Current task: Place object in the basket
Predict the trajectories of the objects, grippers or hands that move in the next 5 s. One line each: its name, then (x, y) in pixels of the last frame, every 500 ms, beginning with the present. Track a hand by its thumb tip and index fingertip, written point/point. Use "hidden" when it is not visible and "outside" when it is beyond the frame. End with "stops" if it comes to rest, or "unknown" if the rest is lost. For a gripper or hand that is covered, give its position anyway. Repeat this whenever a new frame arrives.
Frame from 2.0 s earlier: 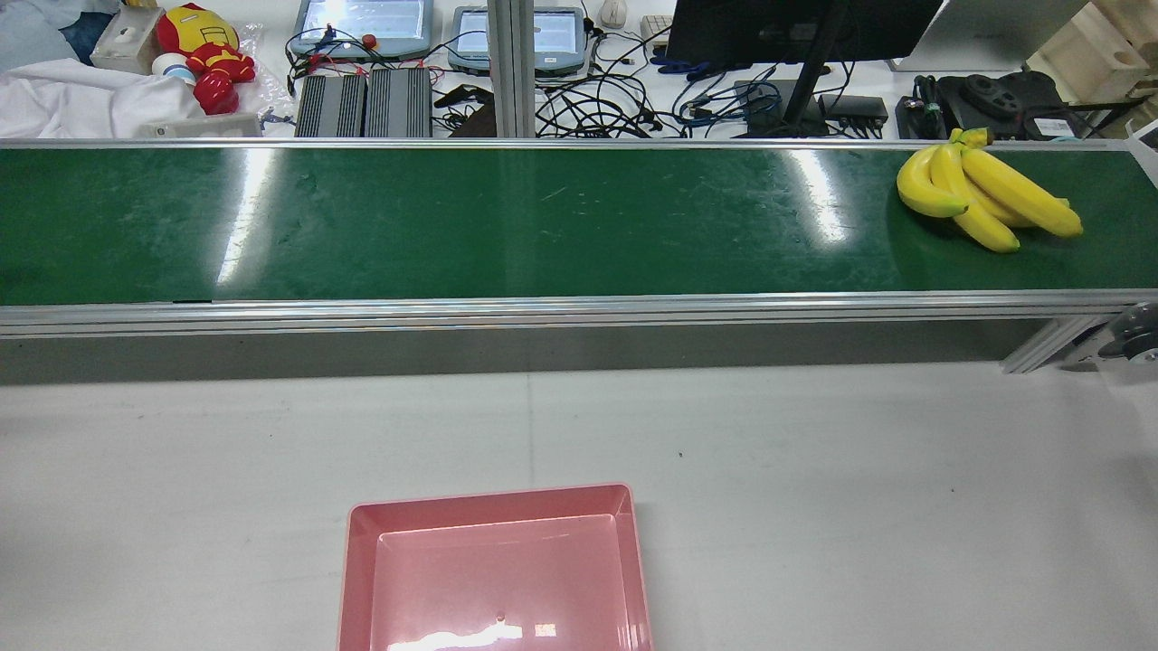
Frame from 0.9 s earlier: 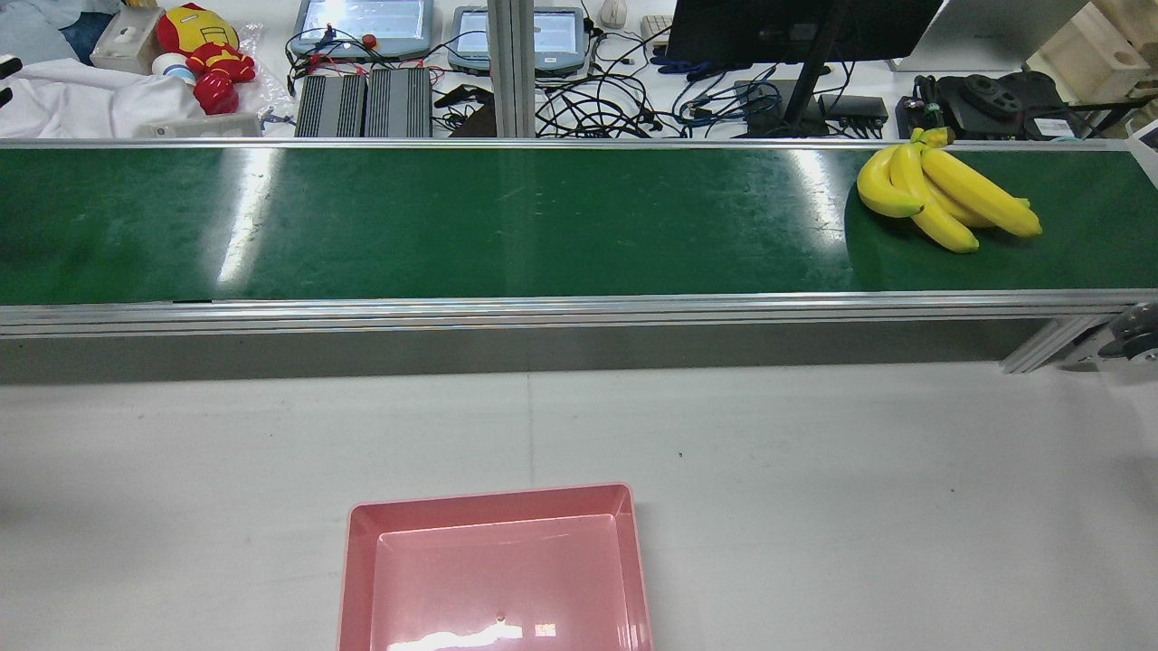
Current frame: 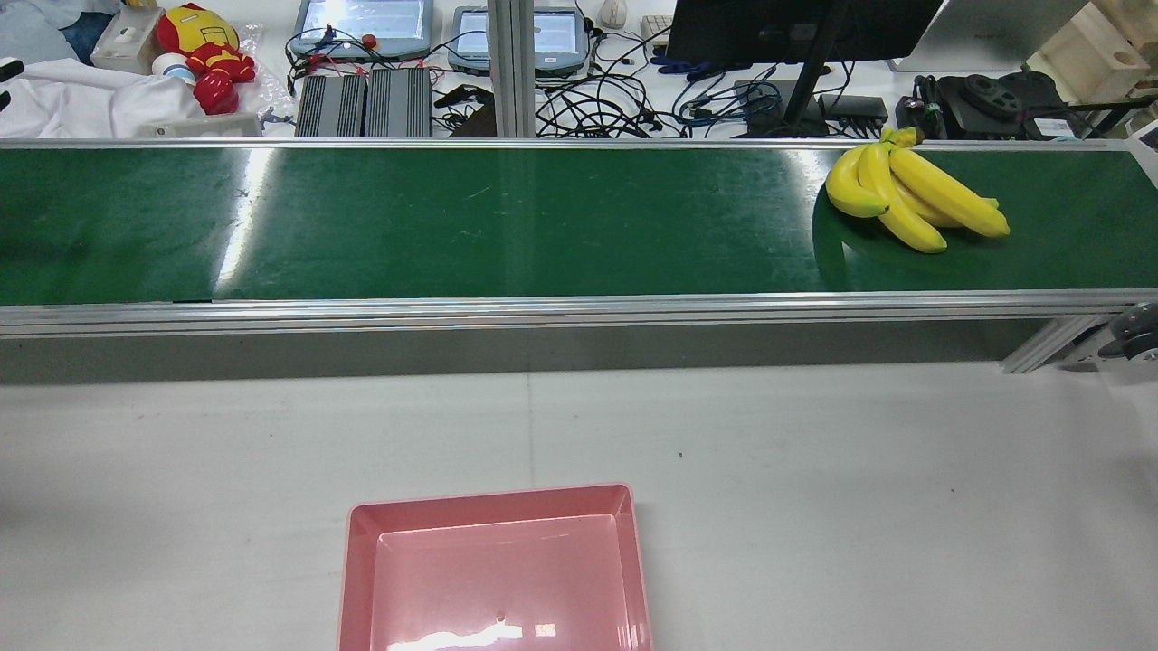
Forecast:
bunch of yellow bananas: (910, 192) (894, 192) (878, 192) (857, 192) (839, 192) (821, 192) (795, 192) (778, 192) (759, 192) (742, 192) (718, 192)

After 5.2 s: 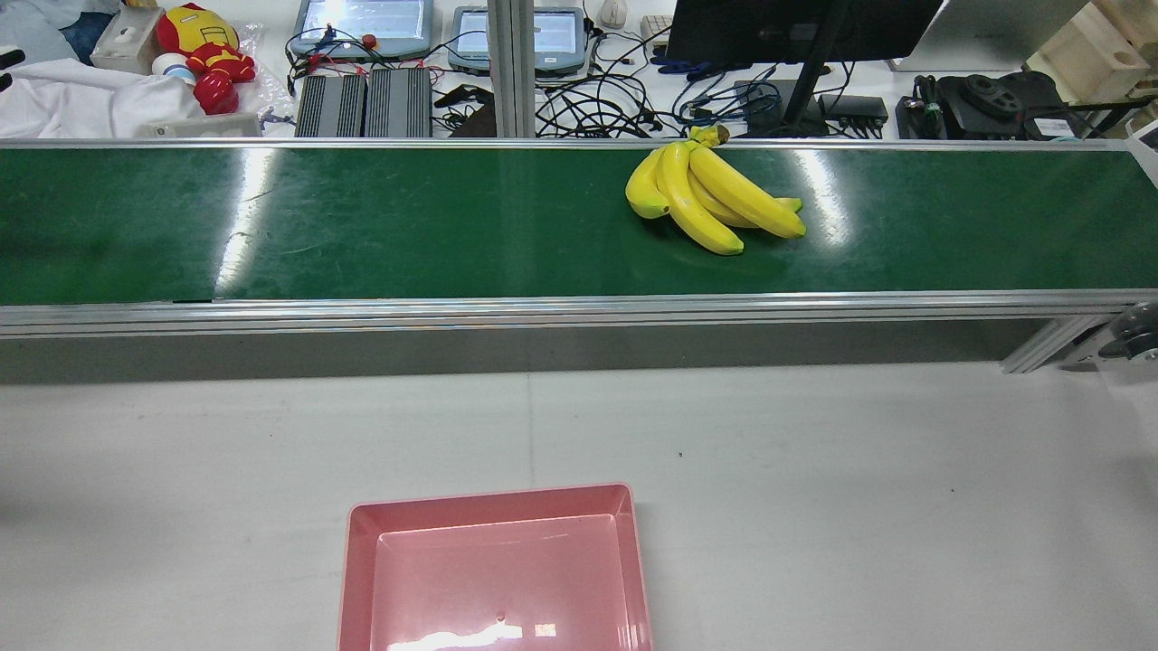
bunch of yellow bananas: (709, 192) (693, 192) (665, 192) (645, 192) (628, 192) (613, 192) (586, 192) (571, 192) (542, 192) (519, 192) (502, 192)
white five-fingered robot hand: (0, 132)/(24, 56) (0, 134)/(27, 58) (0, 140)/(28, 64) (0, 152)/(41, 76) (0, 156)/(38, 80) (6, 165)/(48, 87) (19, 181)/(66, 99) (23, 178)/(68, 97) (30, 171)/(69, 92) stops

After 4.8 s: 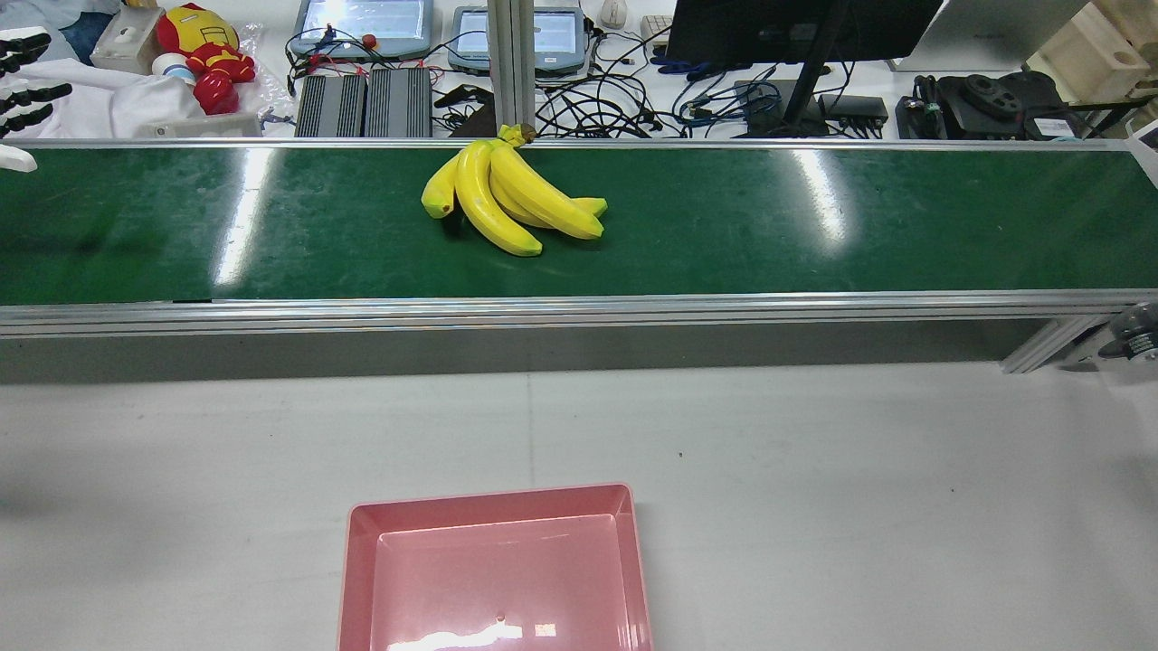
bunch of yellow bananas: (510, 192) (490, 192) (461, 192) (441, 192) (428, 192) (398, 192) (380, 192) (355, 192) (331, 192) (309, 193) (293, 194)
white five-fingered robot hand: (34, 166)/(71, 89) (34, 166)/(70, 89) (34, 166)/(62, 86) (79, 151)/(94, 69) (152, 155)/(149, 60) (255, 202)/(268, 47) (290, 219)/(302, 61) (324, 225)/(329, 71) (355, 230)/(355, 80) (351, 235)/(348, 106) (351, 221)/(332, 141)

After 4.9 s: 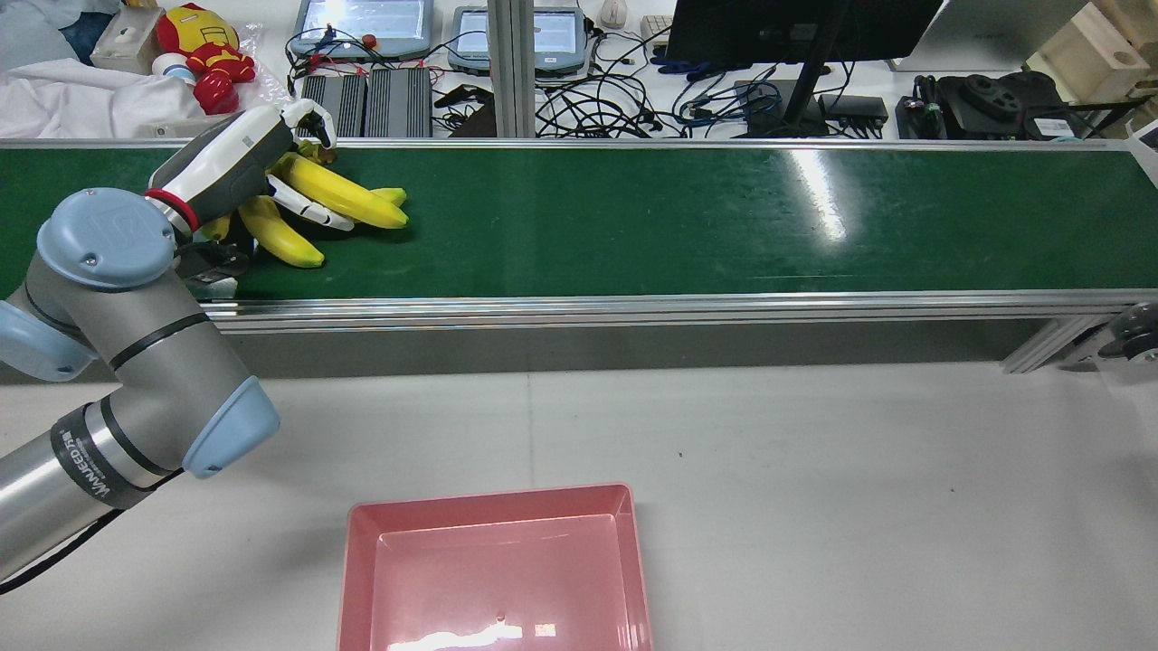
bunch of yellow bananas: (295, 197) (283, 180) (276, 167) (345, 249) (381, 322) (451, 492) (475, 539) (497, 580) (501, 596) stops
white five-fingered robot hand: (351, 226)/(333, 145) (353, 198)/(328, 120) (357, 176)/(326, 102) (430, 260)/(415, 193) (466, 331)/(460, 265) (530, 509)/(534, 435) (522, 567)/(556, 486) (477, 628)/(556, 497) (426, 634)/(532, 462) (386, 564)/(493, 405) (344, 470)/(449, 343)

